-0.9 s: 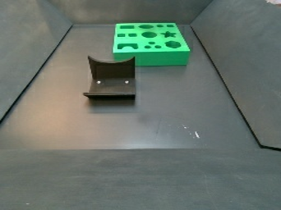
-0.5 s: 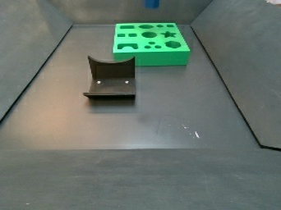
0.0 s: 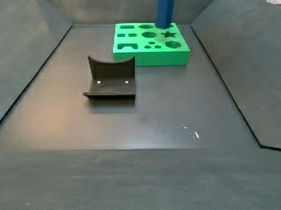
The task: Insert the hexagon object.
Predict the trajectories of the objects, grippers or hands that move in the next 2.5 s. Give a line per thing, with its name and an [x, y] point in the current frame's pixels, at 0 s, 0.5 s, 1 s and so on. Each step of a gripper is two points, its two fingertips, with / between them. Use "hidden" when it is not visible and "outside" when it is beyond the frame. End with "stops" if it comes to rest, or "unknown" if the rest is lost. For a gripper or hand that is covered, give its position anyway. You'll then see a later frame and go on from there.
blue hexagonal peg: [165, 12] [169, 16] [174, 19] [178, 22] [177, 22] [173, 27]
robot gripper: outside outside outside [169, 5]/[191, 7] [169, 7]/[190, 10] [164, 21]/[185, 23]

